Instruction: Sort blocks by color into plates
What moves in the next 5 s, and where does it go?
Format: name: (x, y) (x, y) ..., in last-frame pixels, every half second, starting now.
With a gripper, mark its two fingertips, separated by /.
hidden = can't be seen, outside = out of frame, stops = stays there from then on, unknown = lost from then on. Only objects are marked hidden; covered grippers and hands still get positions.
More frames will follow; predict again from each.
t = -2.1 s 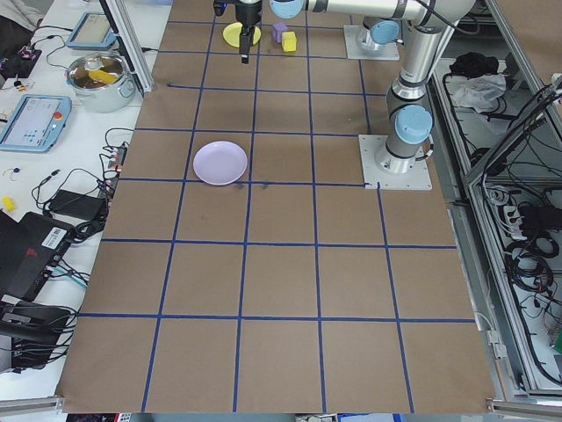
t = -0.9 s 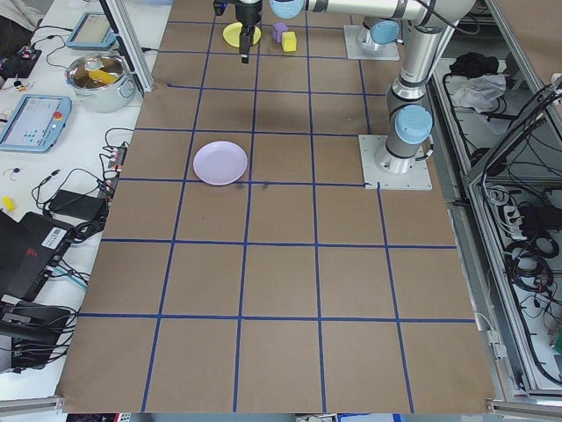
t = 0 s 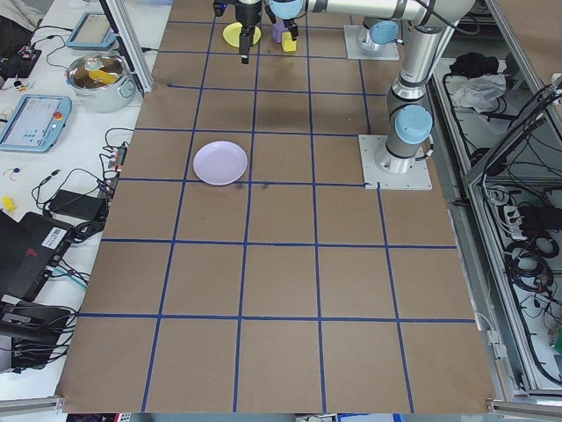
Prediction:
yellow block: (289, 41) (289, 41) (289, 41) (287, 41) (285, 40) (274, 37) (256, 33) (245, 30) stops
right gripper: (294, 40)/(289, 33) (294, 41)/(289, 34) (293, 42)/(288, 35) (291, 42)/(286, 35) (289, 41)/(284, 34) (277, 39)/(273, 32) (259, 34)/(255, 28) (248, 30)/(244, 23) (249, 24)/(245, 18) (249, 19)/(246, 13) (259, 23)/(255, 16)

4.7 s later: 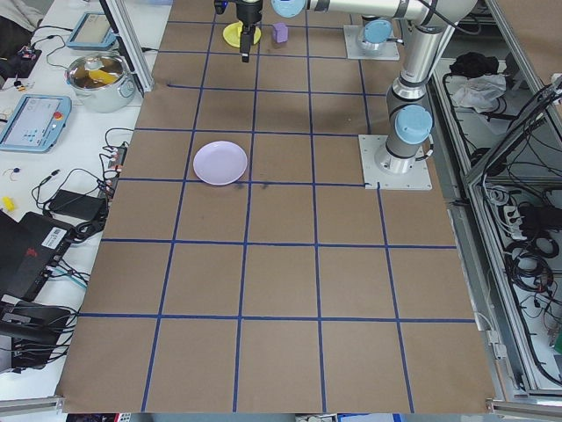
purple block: (280, 33) (280, 33) (280, 33) (280, 38) (278, 47) (278, 57) (278, 76) (275, 93) (274, 96) stops
left gripper: (245, 62)/(246, 55) (245, 63)/(246, 56) (245, 63)/(245, 56) (245, 63)/(245, 56) (245, 63)/(245, 56) (245, 63)/(245, 56) (245, 64)/(245, 57) (243, 67)/(243, 60) (246, 63)/(246, 56) (251, 61)/(251, 54) (266, 68)/(265, 61)
right gripper: (249, 18)/(246, 11) (263, 25)/(259, 19) (277, 33)/(272, 26) (282, 42)/(278, 34) (280, 51)/(277, 43) (278, 62)/(277, 53) (279, 81)/(277, 72) (276, 98)/(274, 89) (271, 72)/(269, 64) (266, 47)/(264, 40) outside

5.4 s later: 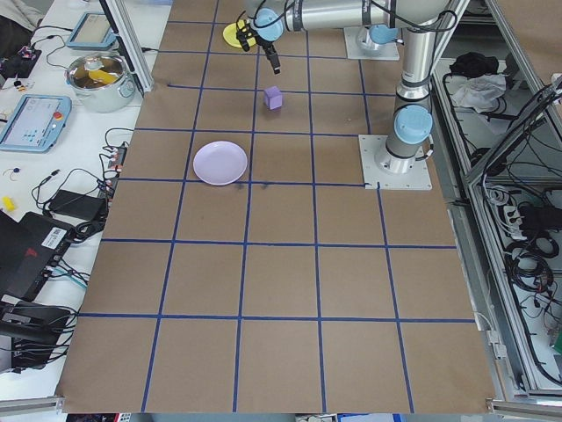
purple block: (273, 98) (273, 98) (273, 98) (273, 98) (271, 97) (268, 94) (259, 87) (245, 108) (230, 132) (218, 152) (218, 153)
left gripper: (278, 74)/(276, 67) (278, 83)/(276, 76) (278, 91)/(275, 84) (278, 98)/(273, 91) (276, 99)/(271, 91) (271, 97)/(266, 90) (263, 91)/(257, 84) (249, 112)/(243, 105) (234, 137)/(227, 129) (221, 156)/(214, 148) (219, 151)/(212, 143)

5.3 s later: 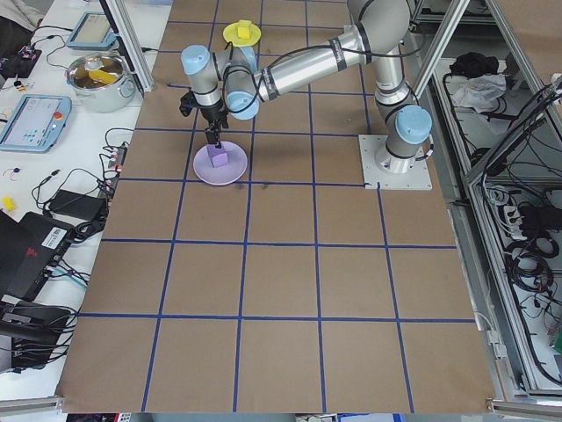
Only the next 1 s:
left gripper: (219, 148)/(212, 140) (235, 102)/(233, 94) (247, 69)/(248, 62)

